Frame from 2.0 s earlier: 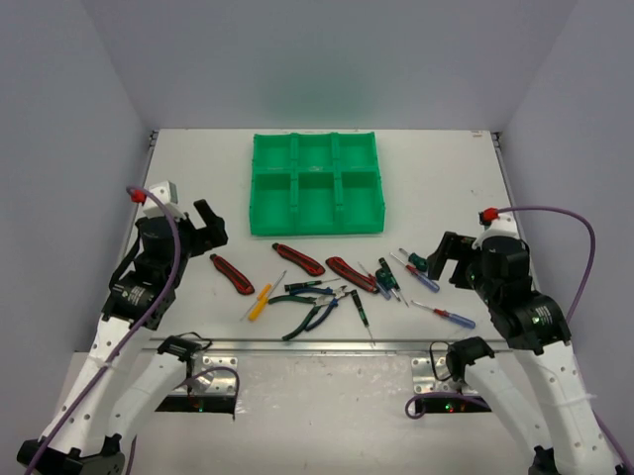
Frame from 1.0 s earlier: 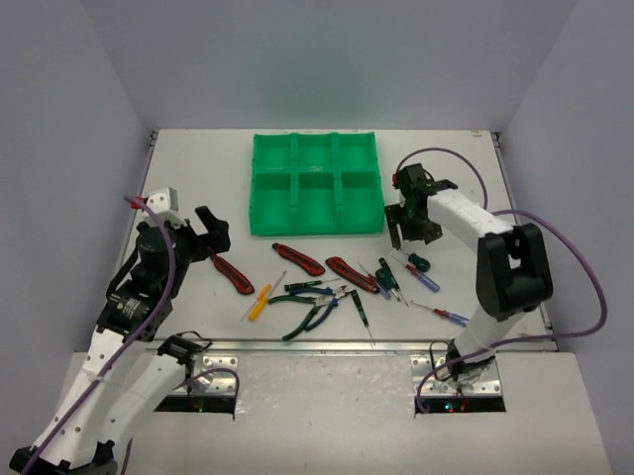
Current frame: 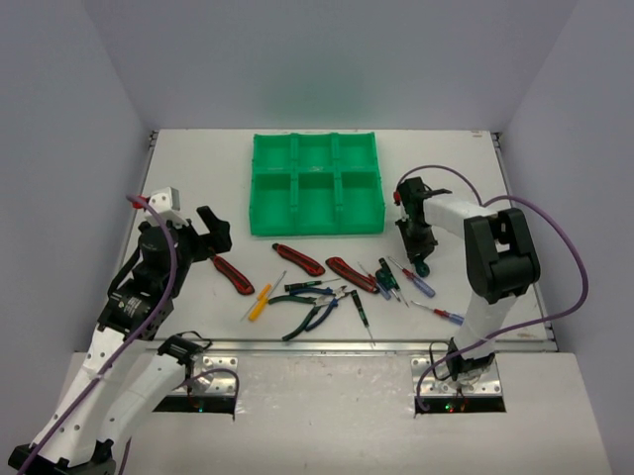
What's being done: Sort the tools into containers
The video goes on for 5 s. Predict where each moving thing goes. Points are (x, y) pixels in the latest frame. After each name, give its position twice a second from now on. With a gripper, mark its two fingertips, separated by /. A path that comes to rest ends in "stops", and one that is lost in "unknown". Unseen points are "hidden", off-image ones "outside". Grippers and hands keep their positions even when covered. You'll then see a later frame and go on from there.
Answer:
stubby green-black screwdriver: (420, 264) (407, 217) (373, 149) (356, 150) (348, 162) stops
stubby green-black screwdriver: (386, 282) (386, 282) (386, 282) (386, 282) (386, 282) (386, 282) (386, 282) (388, 283) (385, 273) (357, 183) (354, 157)
robot's right gripper: (414, 260)/(419, 259) (412, 224)/(418, 223) (363, 126)/(368, 126) (349, 140)/(361, 140) (361, 138)/(391, 136) (382, 263)/(396, 259) (377, 274)/(385, 271) (374, 278)/(389, 273) (379, 276)/(386, 274) (350, 167)/(358, 165) (356, 136)/(363, 135)

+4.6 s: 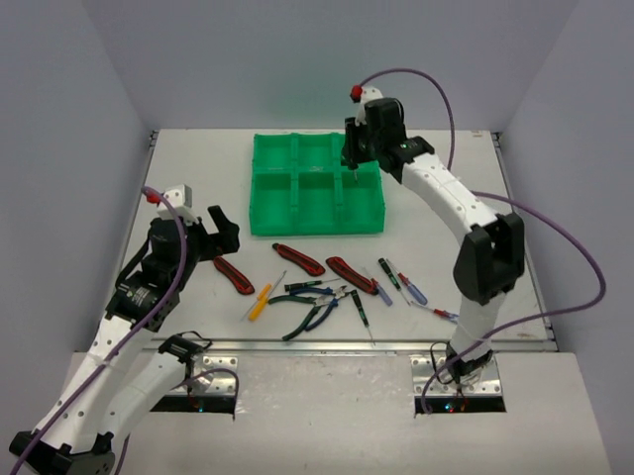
blue and red screwdriver: (410, 286) (410, 286) (410, 286) (410, 286) (410, 286) (411, 282) (401, 265) (346, 272) (340, 243) (329, 190) (309, 139)
robot's left gripper: (199, 231)/(236, 227) (198, 231)/(235, 227) (197, 231)/(234, 226) (200, 230)/(237, 227) (205, 231)/(241, 229) (206, 232)/(243, 230) (240, 228)/(271, 230) (344, 239)/(354, 253) (361, 243)/(361, 243) (316, 137)/(316, 137) (297, 114)/(297, 114)
robot's right gripper: (348, 150)/(356, 148) (354, 136)/(361, 135) (351, 152)/(381, 145) (404, 241)/(435, 234) (409, 279)/(422, 276) (409, 290)/(414, 289) (400, 255)/(403, 255) (342, 275)/(343, 273) (339, 283)/(339, 278) (372, 249)/(402, 243) (381, 273)/(411, 265)

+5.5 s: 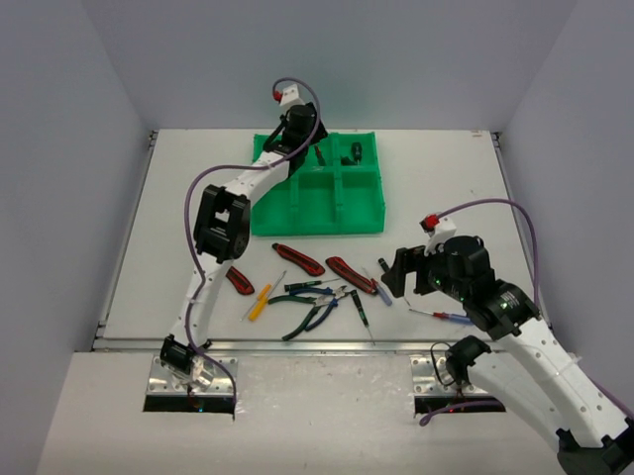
blue and red screwdriver: (448, 317) (448, 317) (448, 317) (448, 317) (437, 297) (401, 260) (360, 243) (351, 227) (337, 188) (323, 144) (323, 143)
robot's left gripper: (310, 126)/(321, 122) (312, 112)/(345, 107) (256, 186)/(291, 183) (254, 200)/(289, 200) (256, 199)/(290, 200) (319, 233)/(338, 248) (360, 243)/(367, 263) (362, 231)/(365, 234) (305, 119)/(309, 117) (315, 123)/(318, 121) (314, 140)/(325, 135)
robot's right gripper: (383, 277)/(414, 268) (401, 275)/(436, 266) (404, 308)/(427, 283) (422, 324)/(431, 307) (427, 303)/(427, 303) (388, 231)/(388, 231) (348, 239)/(348, 239) (352, 228)/(376, 214) (404, 222)/(441, 217) (400, 237)/(436, 230) (399, 239)/(434, 231)

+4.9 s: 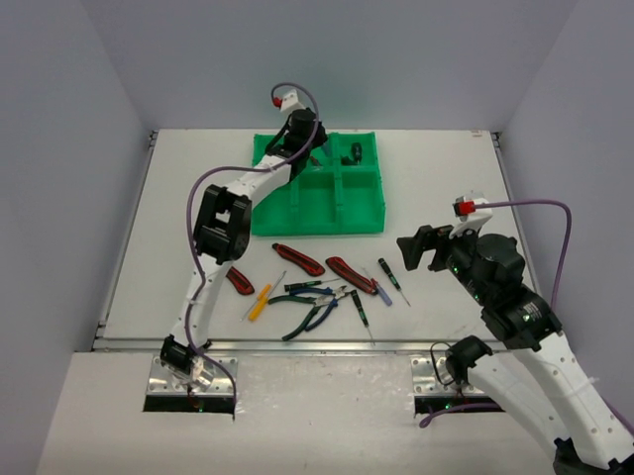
small blue and red screwdriver: (379, 289) (379, 289) (379, 289) (380, 289) (383, 287) (371, 255) (344, 259) (353, 238) (313, 113) (313, 138) (307, 156)
robot's left gripper: (318, 129)/(322, 127) (303, 138)/(331, 128) (246, 110)/(281, 100) (221, 202)/(258, 198) (234, 225)/(269, 225) (305, 242)/(326, 248) (353, 241)/(355, 244) (361, 210)/(361, 210) (312, 96)/(312, 96) (312, 132)/(312, 132) (312, 143)/(325, 140)
robot's right gripper: (399, 238)/(434, 231) (396, 239)/(431, 232) (383, 266)/(399, 260) (379, 292)/(389, 287) (385, 302)/(389, 300) (375, 276)/(377, 275) (349, 280)/(350, 279) (347, 273)/(368, 256) (375, 262)/(405, 249) (378, 267)/(409, 253) (377, 269)/(407, 255)

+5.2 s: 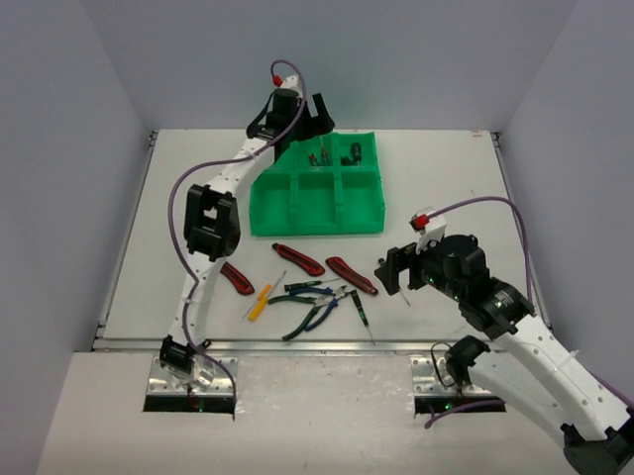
thin black-green precision screwdriver: (392, 278) (392, 278) (392, 278) (384, 271) (360, 256) (339, 248) (312, 186) (259, 129) (272, 144) (270, 158) (270, 158)
robot's left gripper: (308, 127)/(334, 123) (247, 89)/(283, 84) (223, 221)/(257, 219) (237, 236)/(269, 236) (331, 255)/(346, 261) (360, 245)/(361, 245) (313, 164)/(316, 163) (255, 114)/(258, 113) (265, 126)/(276, 122) (244, 98)/(276, 87) (220, 179)/(252, 172)
robot's right gripper: (376, 271)/(406, 257) (377, 268)/(410, 259) (395, 280)/(409, 277) (392, 280)/(392, 280) (356, 263)/(356, 263) (347, 273)/(347, 273) (357, 257)/(383, 249) (373, 264)/(402, 256) (372, 266)/(401, 258) (363, 282)/(392, 275) (361, 314)/(376, 308)

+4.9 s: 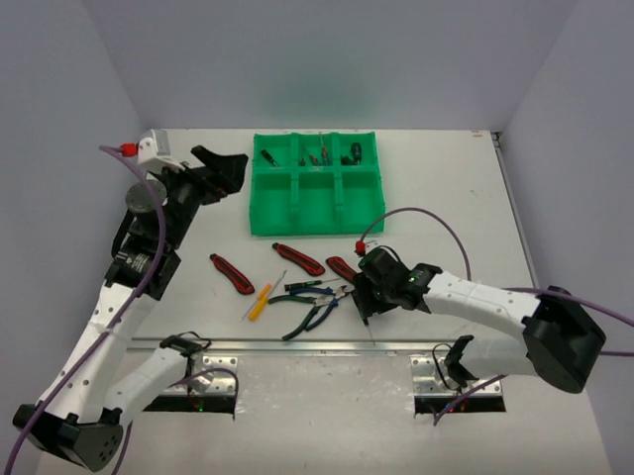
thin black-green precision screwdriver: (362, 314) (362, 314) (344, 284) (336, 265) (298, 163) (270, 135) (277, 152) (274, 156) stops
robot's left gripper: (217, 165)/(248, 158) (243, 226)/(271, 222) (322, 263)/(332, 269) (345, 261)/(347, 262) (280, 135)/(283, 134) (264, 123)/(267, 122) (270, 128)/(289, 122) (236, 129)/(272, 120) (193, 218)/(231, 214) (191, 229)/(228, 226) (192, 229)/(229, 226)
robot's right gripper: (361, 310)/(378, 305) (360, 312)/(361, 311) (342, 283)/(343, 282) (335, 279)/(336, 278) (348, 277)/(378, 262) (365, 278)/(398, 265) (364, 281)/(396, 267) (348, 280)/(373, 266) (310, 280)/(315, 273) (308, 284)/(310, 279) (310, 286)/(311, 280)

